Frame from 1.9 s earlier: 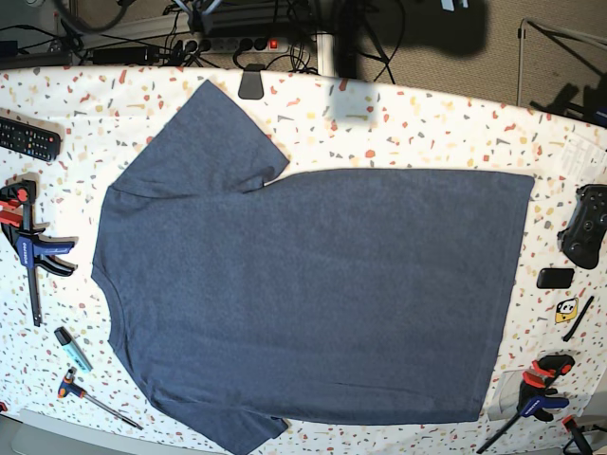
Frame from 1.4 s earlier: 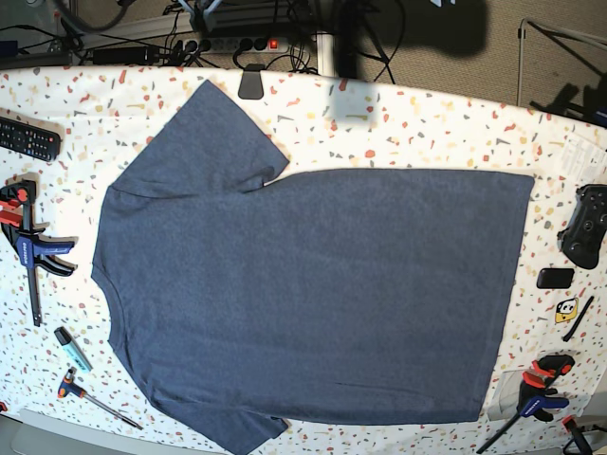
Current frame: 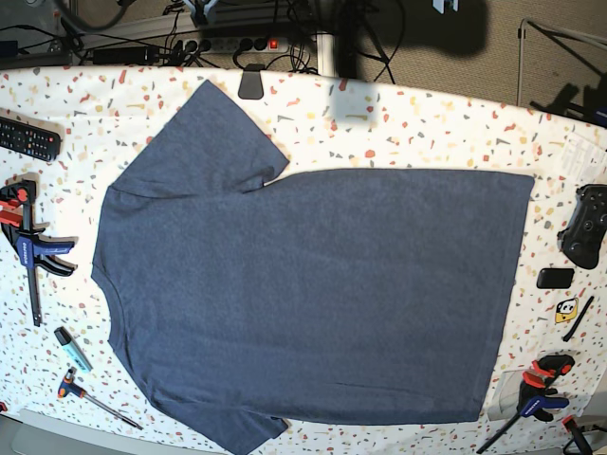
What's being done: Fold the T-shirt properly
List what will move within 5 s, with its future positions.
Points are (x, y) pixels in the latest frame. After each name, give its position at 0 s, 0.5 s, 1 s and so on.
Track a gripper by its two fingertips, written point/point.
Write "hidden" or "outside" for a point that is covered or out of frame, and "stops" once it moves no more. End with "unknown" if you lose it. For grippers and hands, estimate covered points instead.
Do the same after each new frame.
robot's left gripper: outside outside outside outside outside (510, 29)/(491, 21) (532, 66)/(513, 51) (518, 108)/(502, 90) (516, 152)/(500, 135) (509, 161)/(497, 145) (514, 180)/(503, 164)
robot's right gripper: outside outside outside outside outside outside (210, 9)/(196, 25) (171, 93)/(156, 109) (163, 99)/(148, 114) (160, 97)/(145, 113) (153, 97)/(138, 112)

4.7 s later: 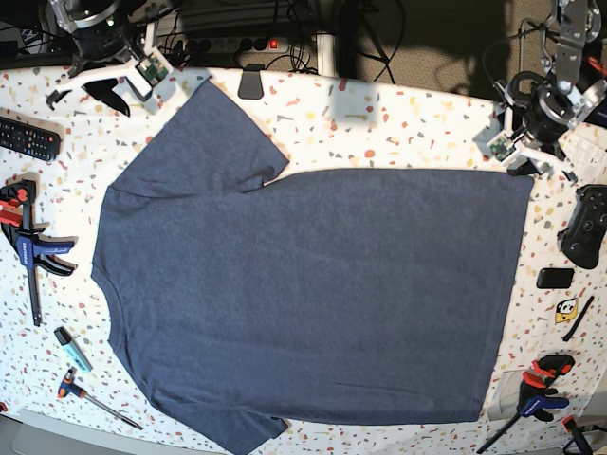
dark blue T-shirt: (292, 282) (292, 283) (292, 283) (292, 283) (292, 284) (291, 283) (293, 269) (299, 236) (300, 223) (298, 224) (297, 252)
robot's left gripper: (515, 172)/(503, 156) (510, 187)/(499, 171) (501, 179)/(500, 178) (500, 175)/(499, 174) (500, 174)/(499, 173) (500, 174)/(499, 173) (486, 165)/(485, 164) (539, 142)/(537, 142) (539, 141)/(538, 140) (546, 156)/(545, 155) (555, 196)/(553, 196)
robot's right gripper: (156, 95)/(140, 111) (152, 97)/(137, 112) (155, 94)/(140, 109) (139, 108)/(121, 137) (172, 136)/(162, 165) (179, 146)/(179, 146) (149, 152)/(148, 153) (160, 86)/(159, 87) (164, 72)/(164, 73) (160, 83)/(159, 84) (161, 157)/(161, 157)

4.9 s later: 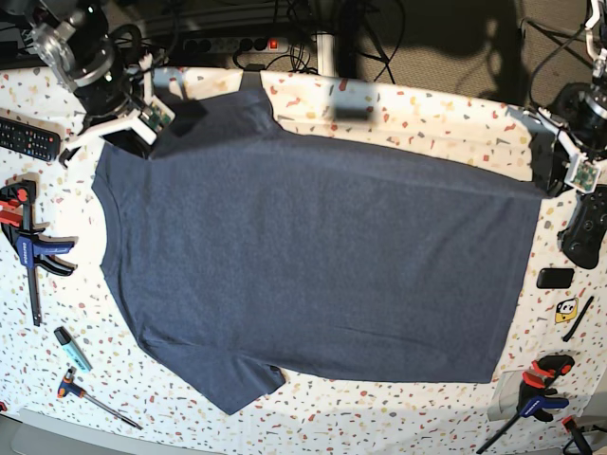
dark blue T-shirt: (296, 249) (301, 262) (302, 271) stops
robot's left gripper: (554, 188)/(552, 188) (544, 212)/(543, 211) (530, 226)/(529, 225) (531, 241)/(529, 240) (538, 245)/(523, 238) (572, 243)/(556, 238) (545, 224)/(532, 211) (544, 201)/(532, 187) (524, 199)/(515, 184) (526, 191)/(525, 190) (526, 188)/(525, 187)
robot's right gripper: (157, 148)/(156, 148) (165, 188)/(165, 189) (151, 219)/(150, 220) (160, 222)/(159, 223) (166, 216)/(158, 225) (149, 232)/(134, 245) (171, 211)/(155, 226) (171, 188)/(156, 203) (171, 189)/(155, 204) (170, 182)/(155, 197) (166, 130)/(145, 161)

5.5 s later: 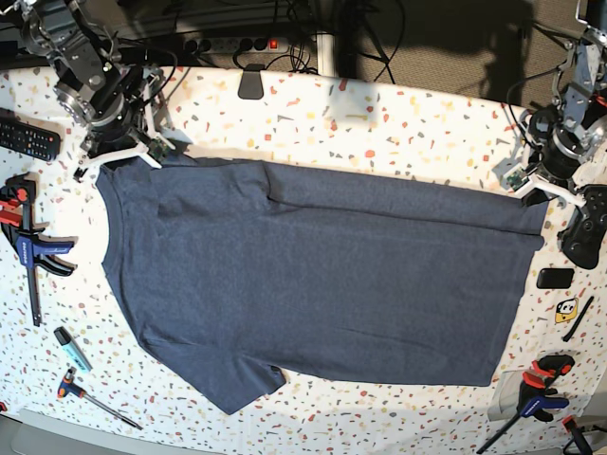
dark blue T-shirt: (303, 273) (299, 250) (292, 231) (287, 217) stops
robot's left gripper: (526, 188)/(525, 187) (521, 158)/(520, 157) (512, 117)/(512, 116) (517, 118)/(516, 116) (541, 120)/(532, 100) (539, 229)/(522, 214) (521, 297)/(504, 293) (523, 331)/(508, 334) (512, 298)/(498, 301) (500, 301)/(487, 303) (506, 318)/(492, 319)
robot's right gripper: (148, 142)/(135, 161) (126, 137)/(125, 138) (112, 90)/(111, 91) (111, 86)/(104, 94) (121, 98)/(108, 111) (136, 135)/(120, 147) (151, 208)/(135, 215) (157, 260)/(142, 267) (156, 258)/(141, 264) stops

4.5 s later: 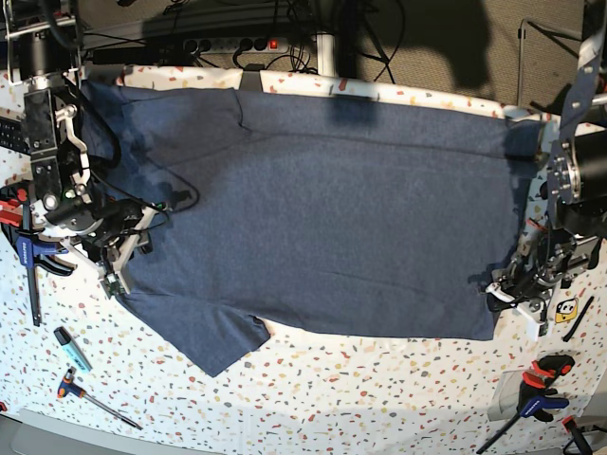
robot's left gripper: (500, 301)/(487, 303) (506, 318)/(492, 319) (504, 299)/(491, 300) (496, 296)/(483, 297) (479, 297)/(478, 297) (487, 297)/(486, 297) (482, 297)/(481, 297) (480, 286)/(479, 286) (481, 287)/(480, 288) (481, 289)/(480, 289) (483, 317)/(482, 317)
robot's right gripper: (156, 256)/(141, 262) (156, 254)/(141, 261) (155, 253)/(140, 260) (155, 254)/(140, 260) (156, 257)/(141, 264) (159, 295)/(129, 308) (134, 345)/(106, 349) (136, 313)/(109, 318) (137, 292)/(114, 296) (129, 298)/(128, 298) (130, 329)/(129, 329)

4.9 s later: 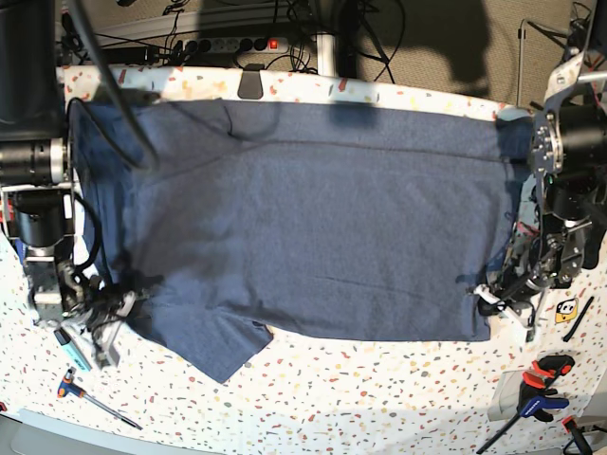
dark blue T-shirt: (286, 224) (286, 212) (285, 200) (285, 188) (285, 187) (285, 187) (285, 187) (285, 187) (285, 186) (287, 185) (291, 183)
robot's left gripper: (482, 307)/(481, 307) (481, 312)/(480, 312) (523, 288)/(522, 289) (515, 236)/(513, 236) (518, 213)/(517, 213) (548, 230)/(526, 226) (526, 229)/(503, 226) stops
robot's right gripper: (136, 317)/(134, 318) (127, 300)/(126, 300) (98, 278)/(96, 279) (89, 232)/(88, 232) (93, 212)/(91, 213) (117, 258)/(91, 268) (168, 287)/(145, 293) (186, 286)/(163, 292) (178, 289)/(177, 289) (210, 283)/(209, 284) (248, 198)/(247, 199)

